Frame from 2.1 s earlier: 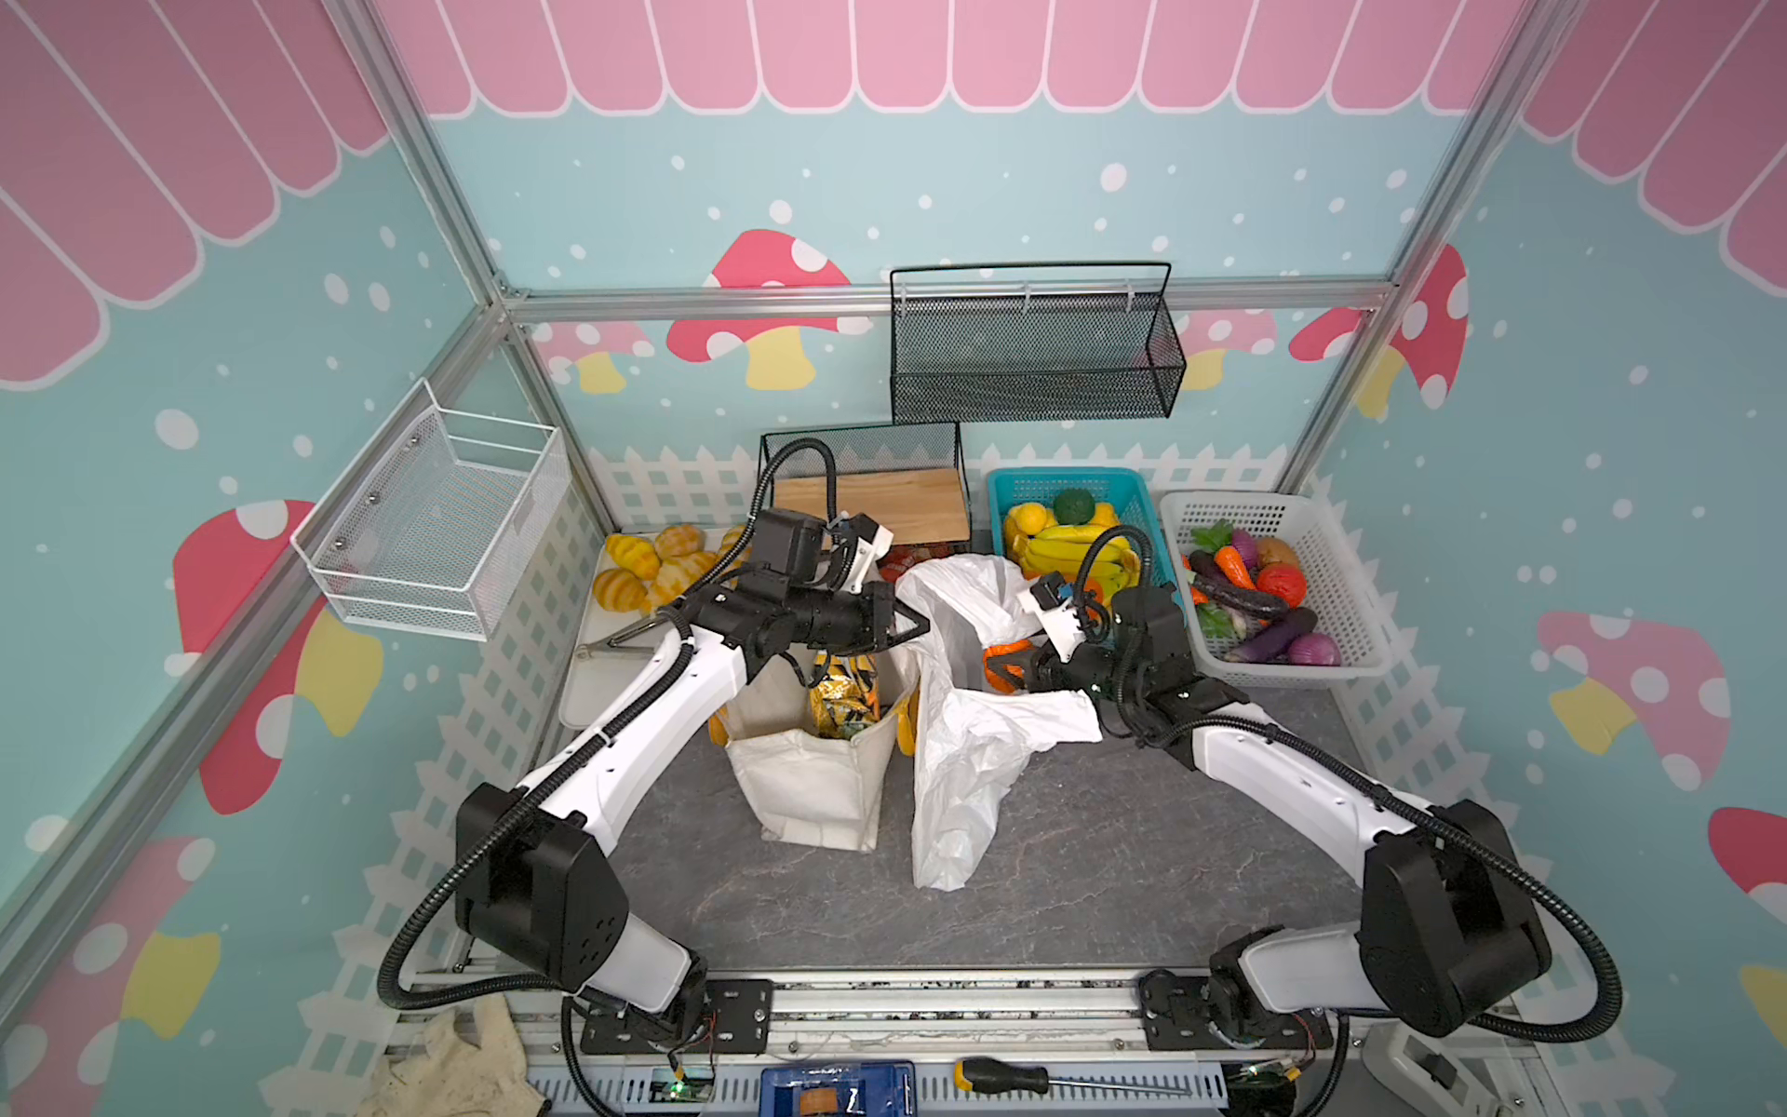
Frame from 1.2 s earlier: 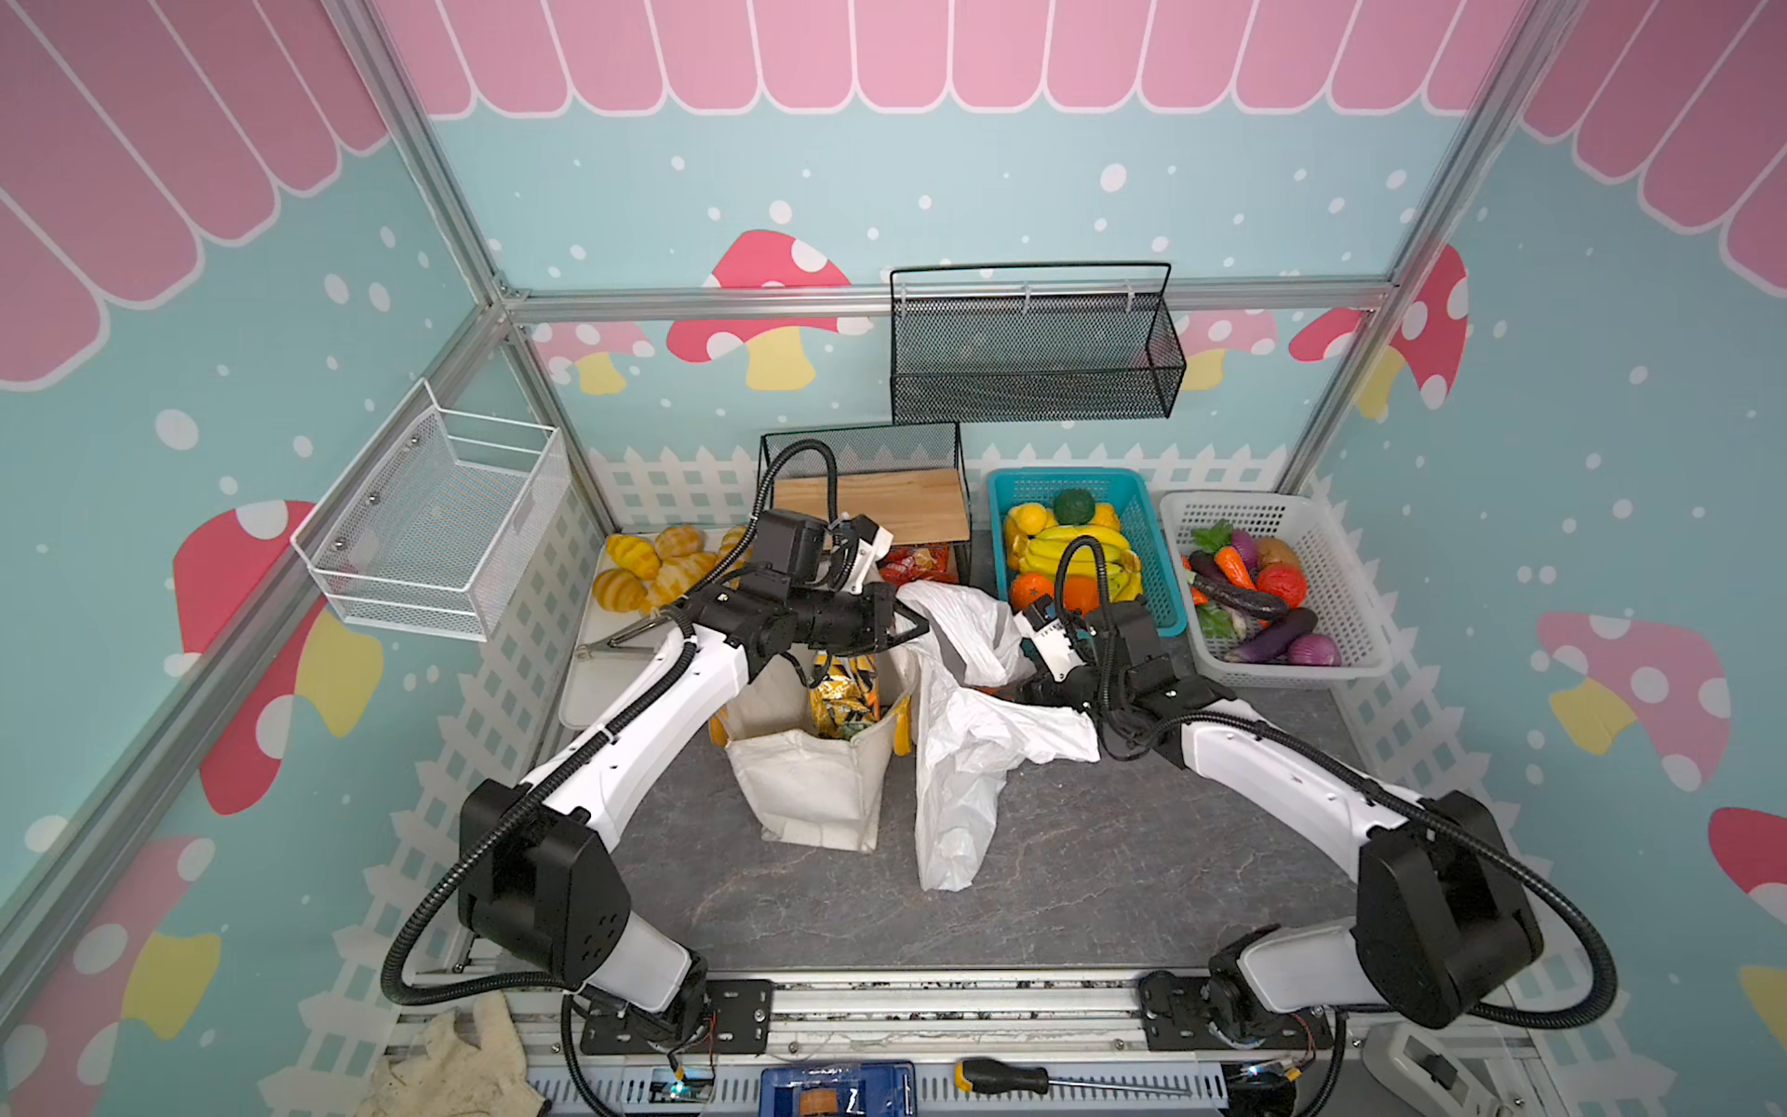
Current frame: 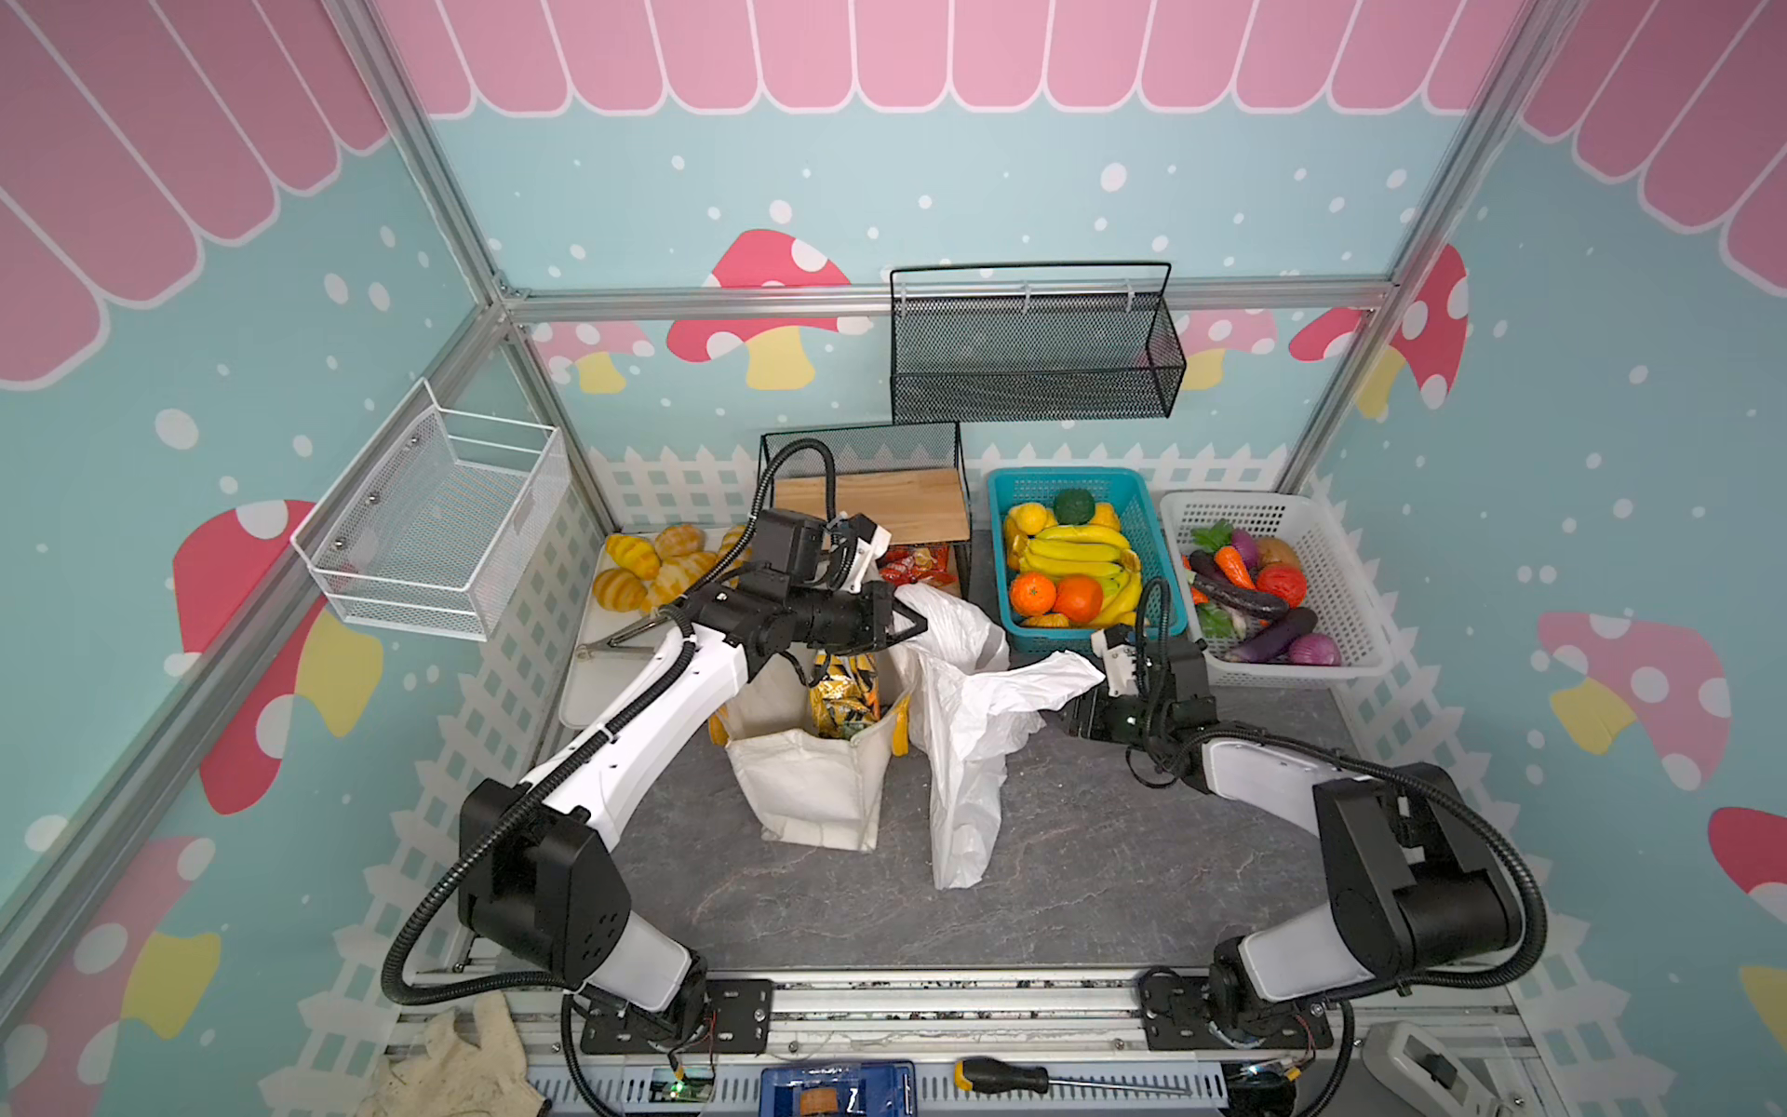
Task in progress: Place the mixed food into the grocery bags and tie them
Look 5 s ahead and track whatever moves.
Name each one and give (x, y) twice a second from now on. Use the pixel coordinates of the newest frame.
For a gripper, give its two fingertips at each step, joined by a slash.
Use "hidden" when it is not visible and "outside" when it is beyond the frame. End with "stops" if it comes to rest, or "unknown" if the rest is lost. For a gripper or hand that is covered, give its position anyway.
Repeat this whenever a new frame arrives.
robot's right gripper: (1040, 701)/(1067, 706) (1025, 712)/(1038, 715) (1020, 725)/(1023, 726) (1053, 669)/(1054, 669) (1090, 624)/(1130, 619) (1212, 550)/(1272, 565) (1207, 553)/(1255, 552) (1214, 550)/(1252, 546) (1227, 543)/(1251, 542) (1234, 509)/(1256, 509) (1184, 522)/(1205, 522)

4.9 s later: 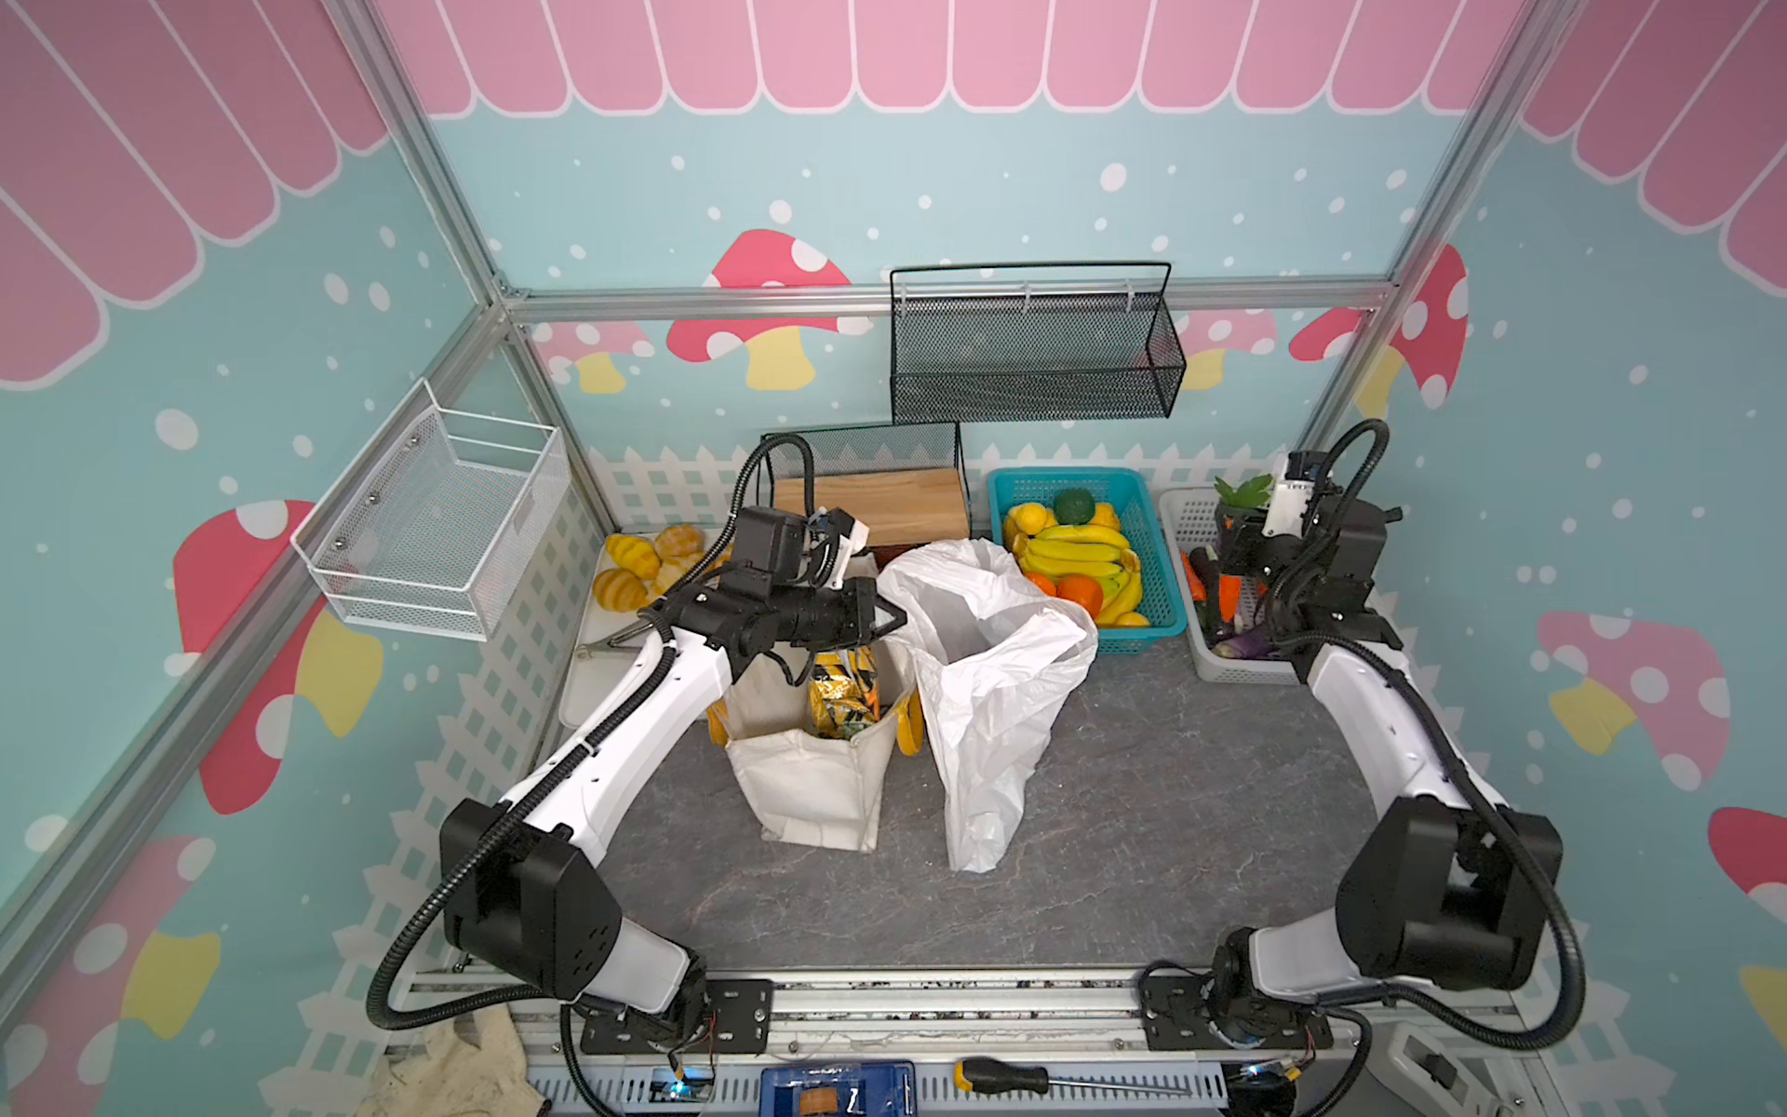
white plastic bag: (986, 684) (986, 684) (983, 692) (969, 704) (961, 712) (977, 704) (980, 701) (983, 693) stops
carrot with green leaves: (1234, 556) (1114, 570) (1046, 617) (1014, 652) (1002, 676) hidden hidden hidden hidden (1008, 684) hidden
robot's right gripper: (1219, 509)/(1241, 511) (1100, 544)/(1116, 535) (1024, 604)/(1035, 596) (978, 661)/(988, 651) (967, 671)/(993, 649) (1041, 653)/(1085, 629) (1066, 666)/(1096, 658) (1076, 635)/(1080, 633) (1067, 650)/(1099, 641) (1063, 638)/(1064, 637) (1065, 644)/(1093, 633)

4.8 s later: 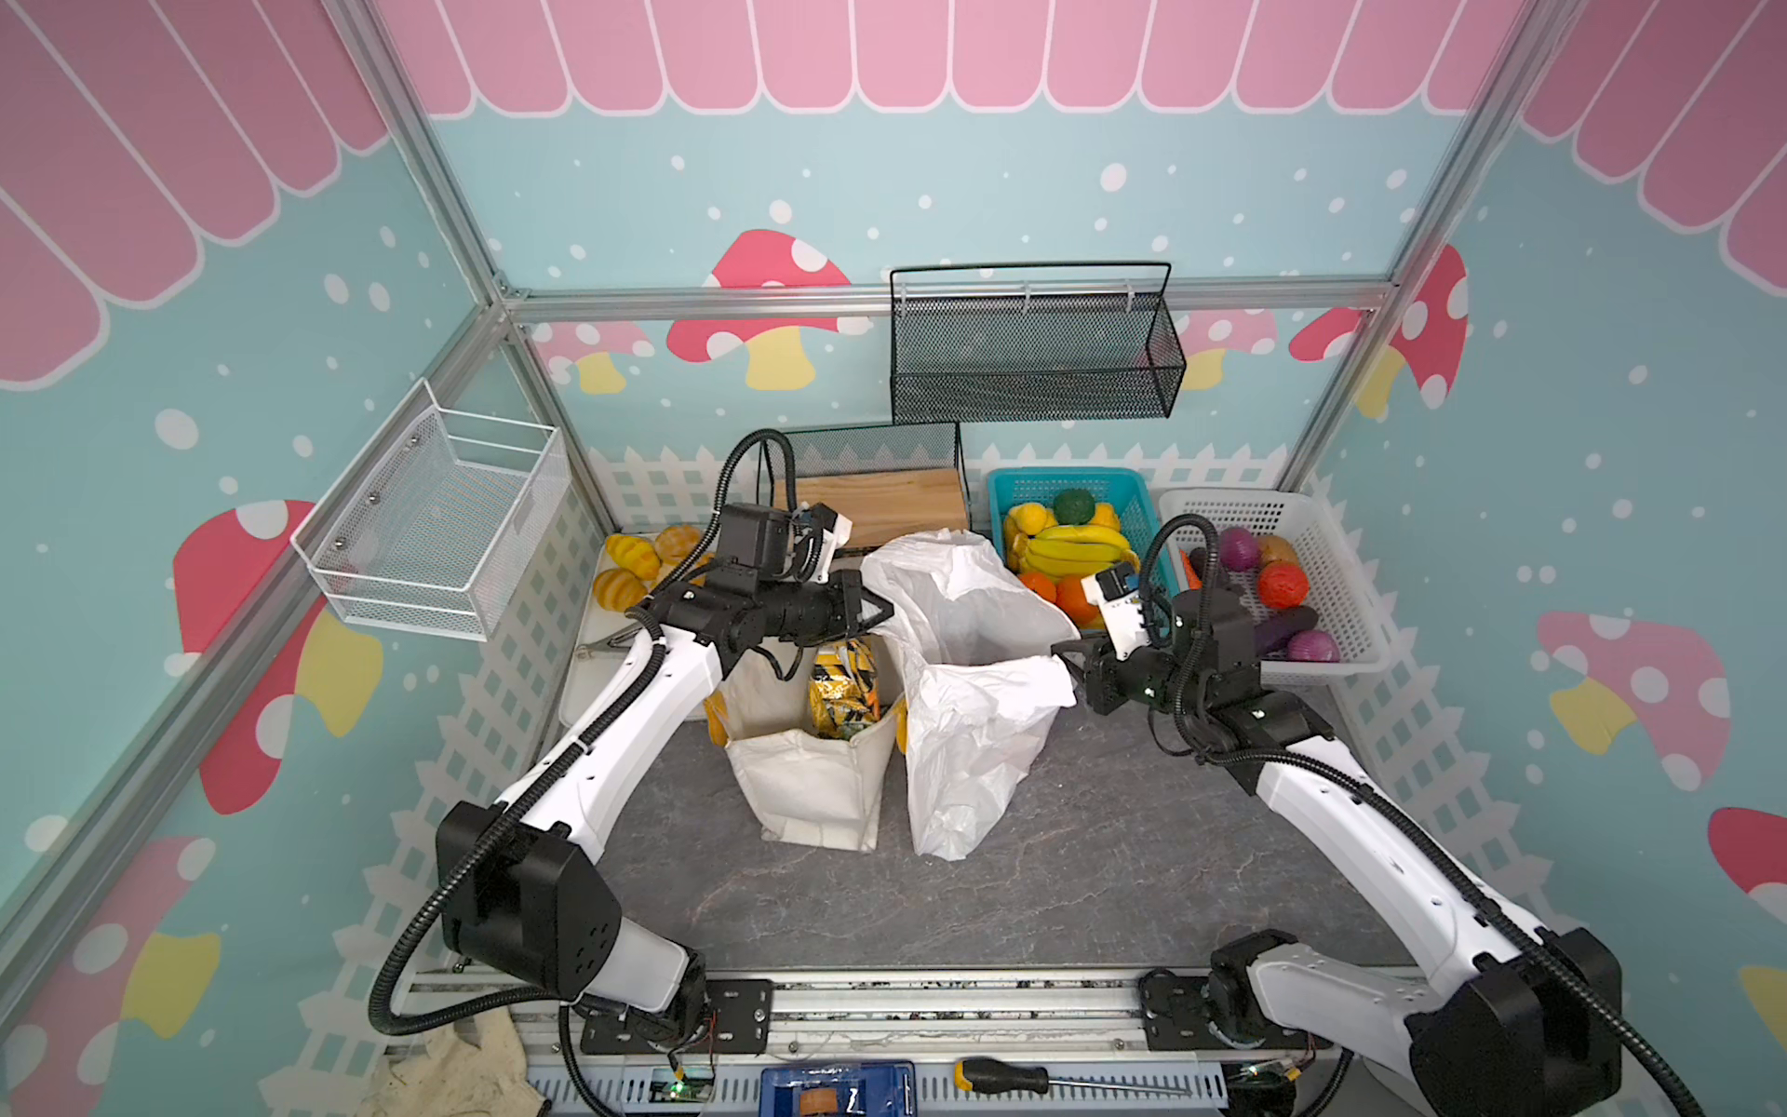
dark green cucumber: (1217, 589) (1219, 590) (1220, 592) (1229, 583) (1239, 571) (1194, 570) (1092, 584) (1054, 604) (1051, 634) (1047, 665) (1051, 665)
robot's right gripper: (1053, 649)/(1060, 645) (1169, 588)/(1224, 589) (1220, 571)/(1270, 579) (1211, 575)/(1240, 577) (1222, 562)/(1237, 563) (1224, 524)/(1239, 525) (1077, 542)/(1090, 534) (1015, 611)/(1025, 599) (983, 667)/(994, 651) (1017, 646)/(1051, 617) (1201, 569)/(1254, 574)

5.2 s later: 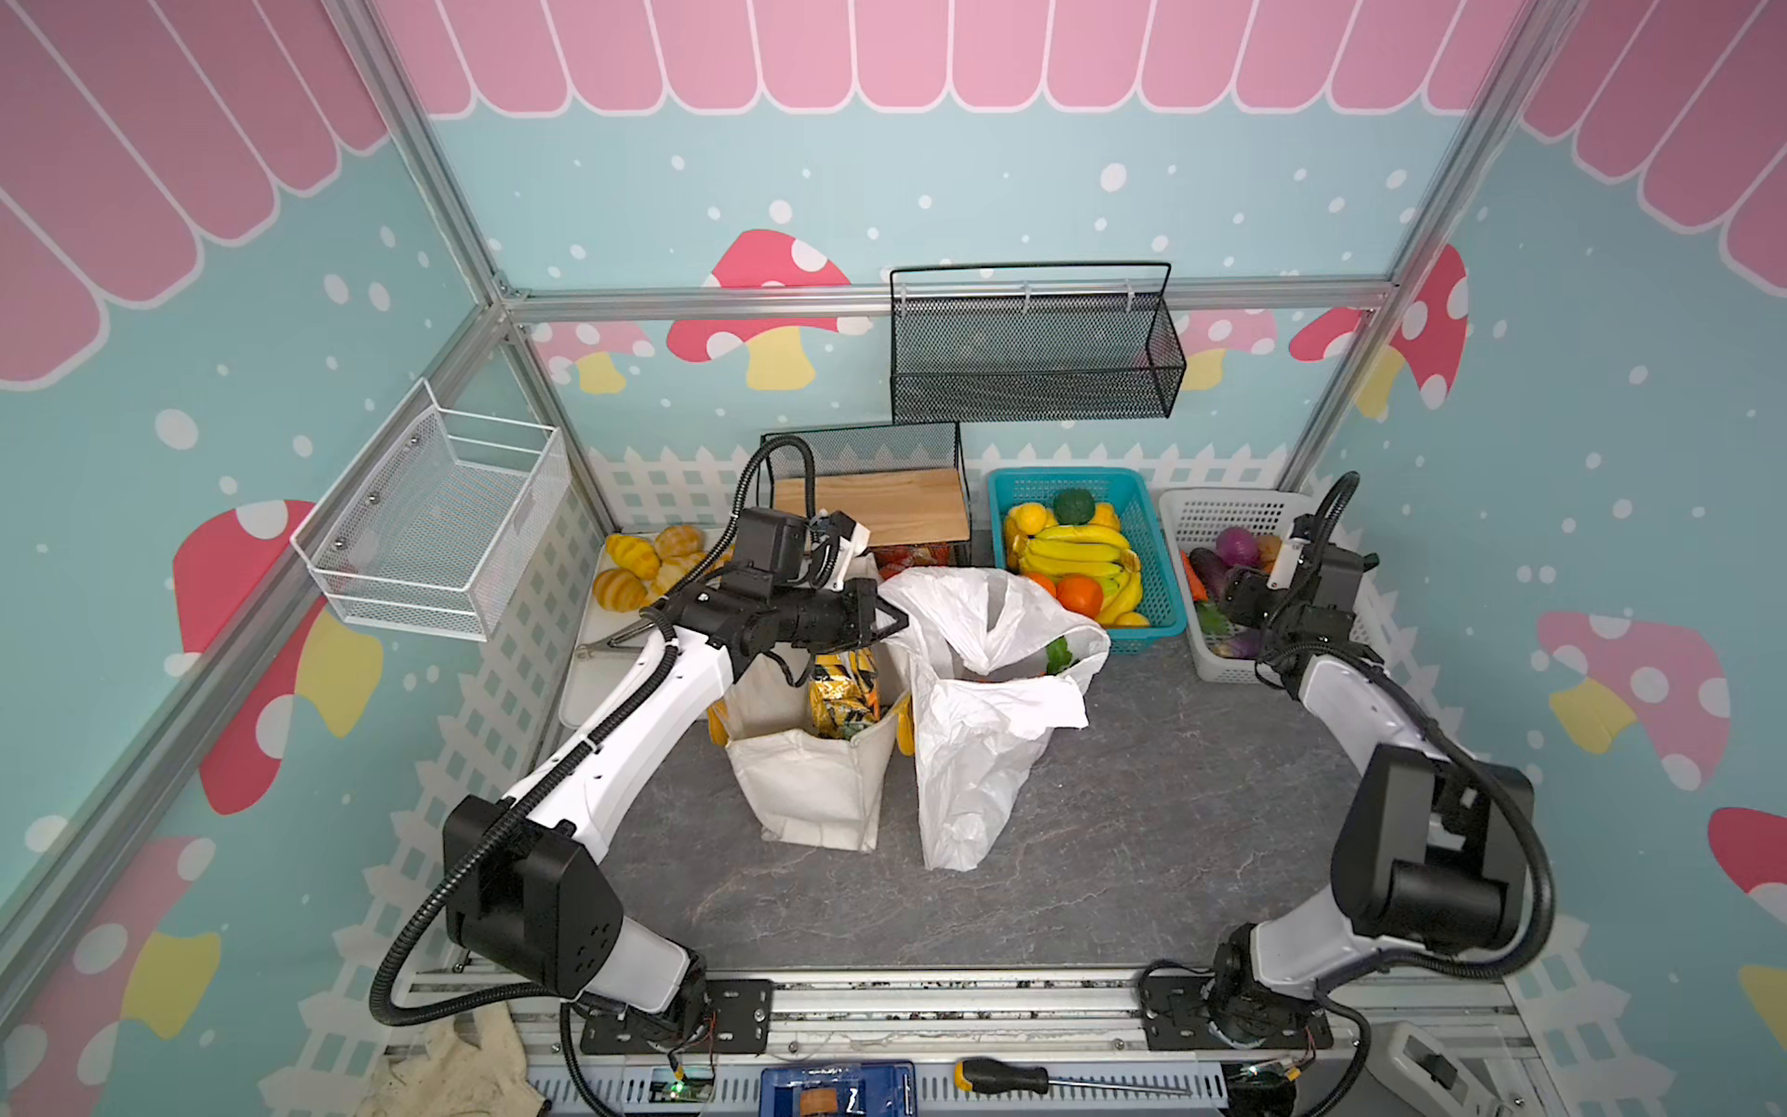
dark purple eggplant: (1220, 584) (1218, 584) (1212, 578) (1219, 560) (1175, 570) (1058, 586) (1026, 655) (1003, 694) (1024, 727) (1031, 730) hidden
robot's right gripper: (1229, 574)/(1280, 587) (1209, 581)/(1250, 585) (1203, 573)/(1230, 574) (1208, 564)/(1228, 564) (1167, 578)/(1186, 576) (1052, 599)/(1065, 583) (1018, 671)/(1028, 653) (1003, 726)/(1012, 708) (992, 745)/(1001, 725) (985, 730)/(1008, 693) (1052, 694)/(1101, 666)

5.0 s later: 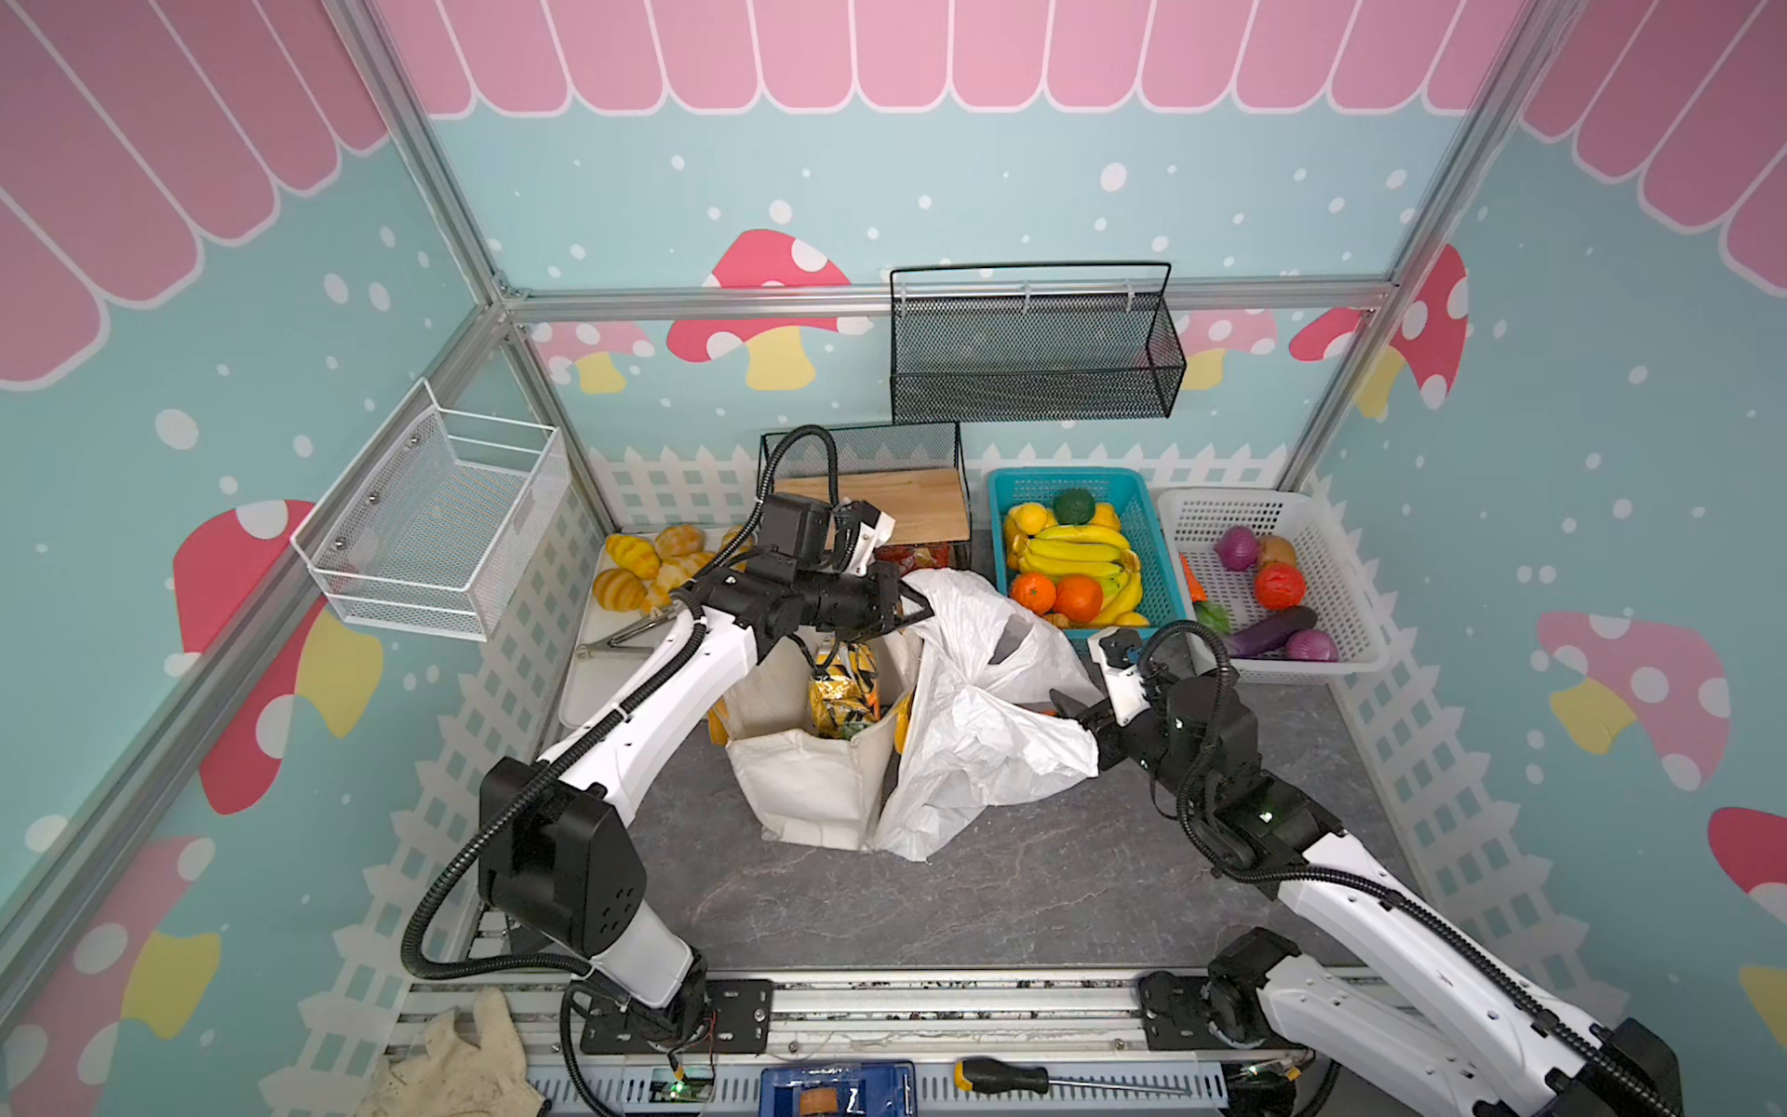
white plastic bag: (980, 712) (992, 706) (1004, 699) (1016, 679) (1023, 687) (1028, 693) stops
robot's left gripper: (933, 610)/(933, 610) (932, 610)/(933, 610) (940, 613)/(941, 613) (1001, 579)/(1003, 578) (929, 558)/(967, 556) (974, 653)/(1015, 709) (1051, 691)/(1076, 774) (1065, 716)/(1076, 769) (1025, 670)/(1026, 671) (1011, 661)/(1012, 662) (1010, 658)/(1011, 659)
robot's right gripper: (1052, 694)/(1101, 666) (1068, 723)/(1120, 705) (1085, 708)/(1087, 707) (1079, 700)/(1080, 699) (1086, 702)/(1087, 701) (1092, 687)/(1094, 687) (1096, 685)/(1099, 685) (1097, 685)/(1099, 685) (1096, 688)/(1147, 671) (1102, 658)/(1164, 621) (1065, 679)/(1113, 631)

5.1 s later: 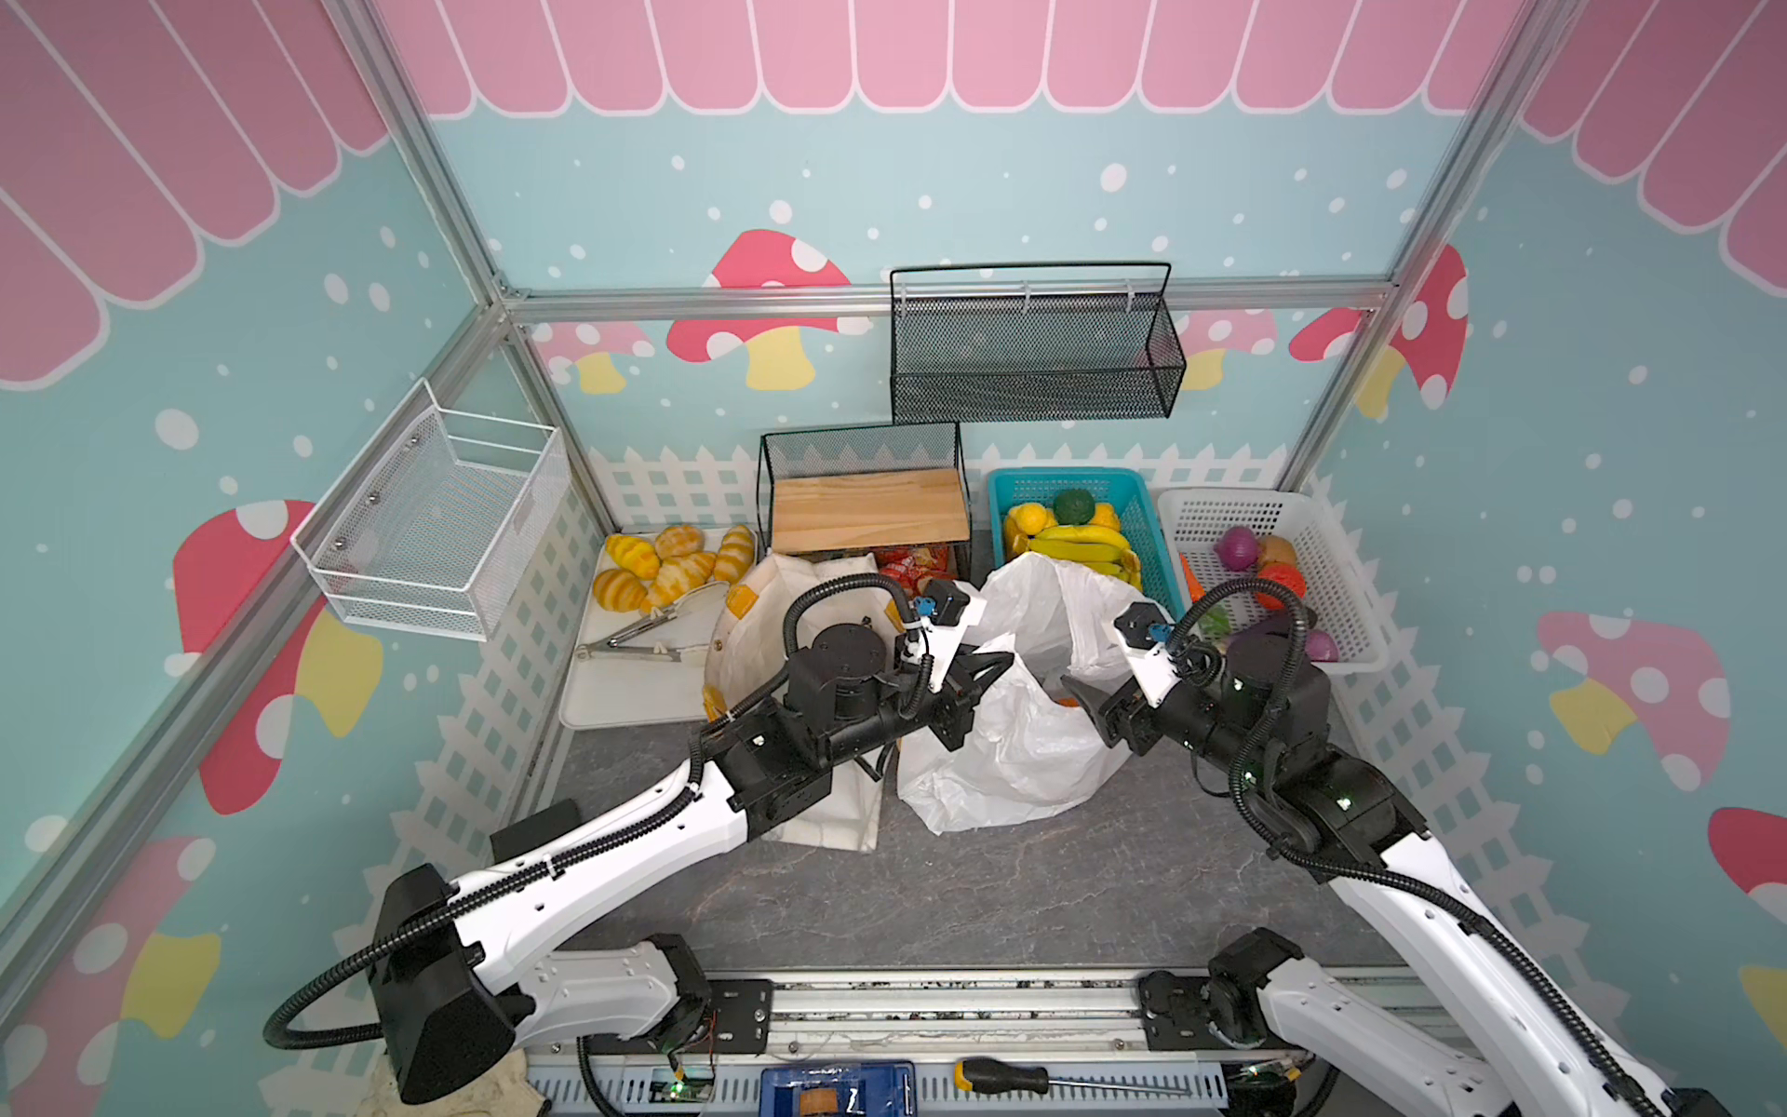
white plastic bag: (1039, 695) (1039, 695) (1111, 695) (1100, 698) (1091, 694) (1087, 690) (1089, 688) (1098, 685) stops
robot's left gripper: (1011, 657)/(1012, 658) (1012, 654)/(1013, 655) (1003, 579)/(1004, 580) (1015, 592)/(1018, 595) (986, 571)/(1020, 603) (1002, 540)/(1060, 588) (1043, 566)/(1086, 595) (1071, 573)/(1072, 574) (1059, 572)/(1059, 573) (1054, 570)/(1055, 571) (1044, 564)/(1045, 564)
robot's right gripper: (1065, 678)/(1113, 632) (1103, 630)/(1105, 628) (1272, 557)/(1275, 556) (1236, 567)/(1238, 566) (1201, 550)/(1203, 550) (1189, 545)/(1191, 545) (1188, 544)/(1190, 543) (1238, 535)/(1240, 535) (1189, 533)/(1288, 508) (1069, 642)/(1128, 584) (1003, 652)/(1059, 597)

